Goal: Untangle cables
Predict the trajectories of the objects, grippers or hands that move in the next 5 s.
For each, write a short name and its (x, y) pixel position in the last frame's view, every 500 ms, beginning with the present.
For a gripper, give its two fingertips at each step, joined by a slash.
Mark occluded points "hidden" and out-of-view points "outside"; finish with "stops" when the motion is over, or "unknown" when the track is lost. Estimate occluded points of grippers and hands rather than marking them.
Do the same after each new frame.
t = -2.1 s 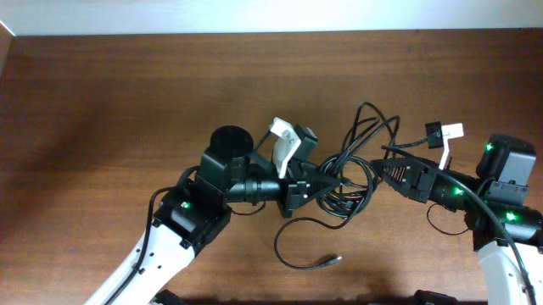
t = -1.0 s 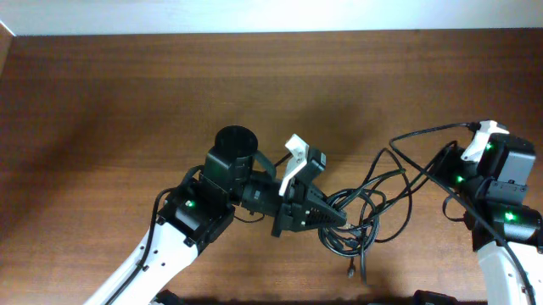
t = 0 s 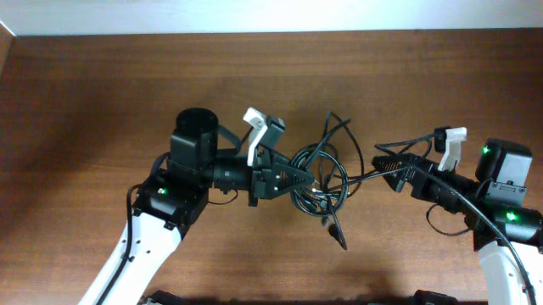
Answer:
long black cable: (327, 176) (334, 175) (346, 175) (367, 175) (352, 170) (338, 165) (327, 161) (327, 163) (337, 165) (339, 164) (330, 159)
thick black cable with large plugs: (333, 180) (338, 180) (350, 181) (372, 183) (362, 178) (352, 173) (345, 169) (352, 168) (356, 169) (356, 168) (349, 164)
thin short black cable: (322, 184) (330, 182) (343, 183) (364, 186) (345, 182) (326, 178) (310, 175) (307, 175) (309, 174) (307, 170) (299, 165)
robot's left gripper: (312, 177)/(312, 178) (310, 174)/(311, 175) (338, 180)/(338, 181) (356, 183)/(356, 184) (360, 192)/(360, 193) (329, 175)/(329, 176) (293, 161)/(293, 162) (291, 163)/(290, 164) (291, 165)/(290, 165) (291, 164)/(291, 165) (274, 151)/(274, 152)
robot's right gripper: (374, 161)/(397, 168) (365, 175)/(375, 187) (366, 171)/(372, 191) (367, 169)/(374, 189) (378, 156)/(398, 180) (387, 158)/(410, 184) (420, 157)/(438, 187) (444, 159)/(457, 191) (463, 157)/(473, 190) (476, 146)/(485, 175) (479, 138)/(488, 165)

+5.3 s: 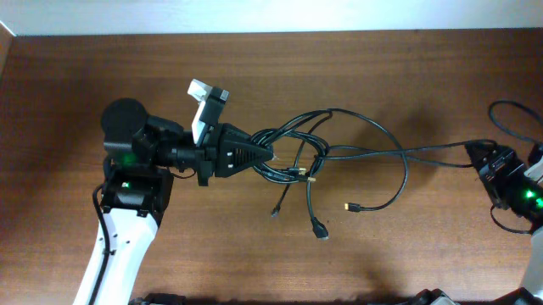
long black cable: (324, 156) (308, 149) (297, 140) (331, 169) (353, 199) (358, 199) (363, 199) (367, 205) (372, 213) (376, 221) (373, 228)
thick black cable with large plugs: (345, 161) (324, 157) (300, 151) (331, 169) (354, 186) (358, 186) (364, 184) (368, 188) (369, 194) (370, 200) (373, 206)
thin short black cable: (294, 163) (290, 158) (289, 152) (315, 181) (339, 199) (345, 200) (352, 202) (355, 207) (356, 210) (356, 213) (352, 226)
robot's left gripper: (270, 152)/(270, 153) (275, 148)/(275, 148) (274, 142)/(274, 142) (297, 182)/(297, 183) (315, 205)/(314, 206) (326, 189)/(325, 191) (345, 204)/(345, 206) (341, 216)/(340, 217) (352, 204)/(351, 205) (349, 211)/(349, 212) (337, 224)/(336, 225)
robot's right gripper: (468, 145)/(479, 168) (382, 163)/(399, 160) (360, 181)/(369, 160) (363, 192)/(380, 165) (368, 172)/(375, 171) (368, 173)/(373, 173) (368, 171)/(373, 174) (368, 167)/(372, 173) (368, 173)/(368, 174) (381, 162)/(381, 162) (402, 165)/(402, 165)

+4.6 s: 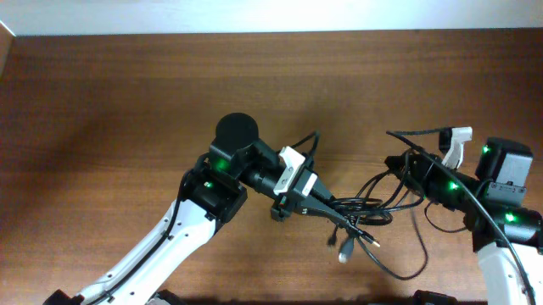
long black cable: (380, 224) (372, 229) (352, 208) (331, 176) (346, 191) (360, 193) (371, 193) (367, 186) (364, 186) (362, 187) (360, 188)
thick black cable with large plugs: (373, 202) (373, 208) (356, 191) (312, 140) (337, 169) (357, 171) (373, 171) (373, 165) (368, 165) (362, 166) (356, 167)
thin short black cable: (356, 216) (351, 228) (343, 207) (307, 148) (337, 180) (357, 184) (373, 185) (370, 181) (367, 182) (362, 182) (357, 181)
robot's left gripper: (347, 217)/(346, 219) (334, 221)/(333, 222) (328, 195)/(327, 196) (300, 136)/(300, 137) (325, 166)/(325, 167) (354, 187)/(354, 189) (364, 177)/(364, 212) (319, 144)/(330, 182) (322, 145)/(332, 184) (335, 158)/(342, 180) (322, 161)/(327, 166)
robot's right gripper: (389, 160)/(389, 160) (397, 164)/(404, 169) (369, 164)/(380, 168) (367, 169)/(375, 169) (371, 177)/(384, 161) (372, 177)/(383, 162) (379, 168)/(379, 168) (390, 163)/(390, 163) (383, 168)/(383, 168) (379, 171)/(379, 171) (377, 172)/(377, 172)

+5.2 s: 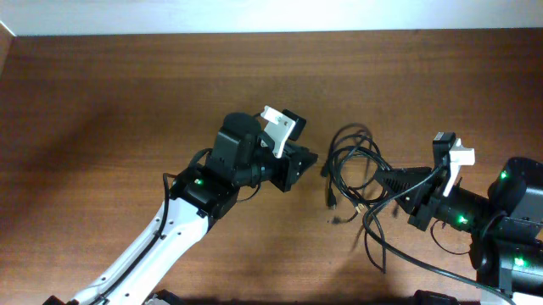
long black cable: (359, 189) (356, 189) (354, 188) (359, 182) (368, 173) (335, 159) (291, 144) (202, 130) (207, 129) (204, 137) (171, 150)
thick black cable with large plugs: (354, 168) (356, 171) (357, 175) (374, 152) (402, 111) (395, 119) (379, 138) (392, 144) (386, 151) (374, 169) (375, 167)
thin short black cable: (355, 181) (353, 187) (352, 192) (365, 176) (388, 146) (378, 143) (360, 146) (378, 146) (371, 158) (333, 197) (333, 197)
robot's left gripper: (309, 153)/(316, 158) (331, 168)/(332, 170) (340, 178)/(337, 206) (319, 146)/(322, 189) (332, 160)/(342, 202) (347, 182)/(349, 187) (277, 130)/(277, 130) (163, 113)/(163, 113) (184, 121)/(184, 121) (193, 129)/(193, 129) (167, 134)/(167, 134)
robot's right gripper: (376, 173)/(376, 173) (376, 174)/(376, 174) (376, 172)/(376, 172) (405, 127)/(405, 127) (435, 92)/(435, 92) (426, 94)/(426, 94) (407, 119)/(407, 119) (424, 130)/(424, 130) (392, 131)/(393, 131) (342, 152)/(357, 145) (350, 167)/(373, 170)

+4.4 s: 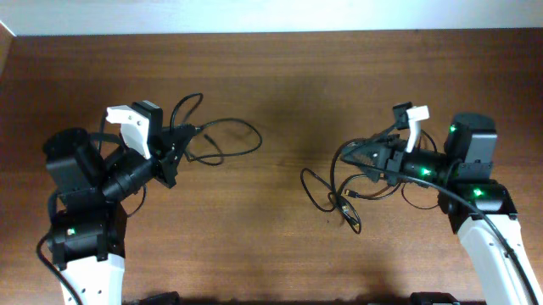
long black cable: (210, 135) (178, 148) (145, 161) (112, 174) (66, 188) stops
robot's left gripper: (192, 128)/(192, 128) (174, 133)/(174, 133) (116, 137)/(116, 137) (5, 183)/(5, 183) outside outside outside (9, 242)/(7, 201) outside (61, 186)/(96, 163) (125, 171)/(163, 165)
robot's right gripper: (343, 151)/(355, 144) (348, 164)/(371, 166) (351, 178)/(380, 183) (353, 183)/(385, 189) stops

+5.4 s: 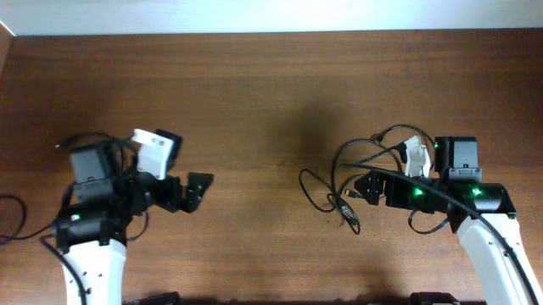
thick black cable with large plugs: (377, 164) (377, 164) (377, 164) (377, 164) (377, 164) (377, 164) (377, 164) (377, 164) (321, 139) (266, 115) (242, 103)
thin short black cable: (333, 197) (333, 197) (333, 197) (333, 197) (333, 197) (333, 197) (333, 197) (333, 197) (305, 175) (277, 154) (262, 156)
robot's left gripper: (174, 164)/(211, 177) (253, 175)/(279, 204) (315, 184)/(336, 221) (320, 176)/(344, 209) (320, 177)/(347, 206) (302, 180)/(337, 196) (273, 181)/(314, 187) (291, 191)/(312, 194) (300, 193)/(300, 193) (234, 83)/(234, 83) (230, 66)/(230, 66)
robot's right gripper: (356, 185)/(389, 189) (358, 186)/(392, 191) (371, 185)/(409, 195) (393, 188)/(435, 201) (400, 189)/(443, 202) (400, 193)/(444, 206) (400, 194)/(444, 206) (400, 194)/(444, 206) (400, 193)/(443, 206) (398, 193)/(442, 206) (378, 189)/(418, 196)

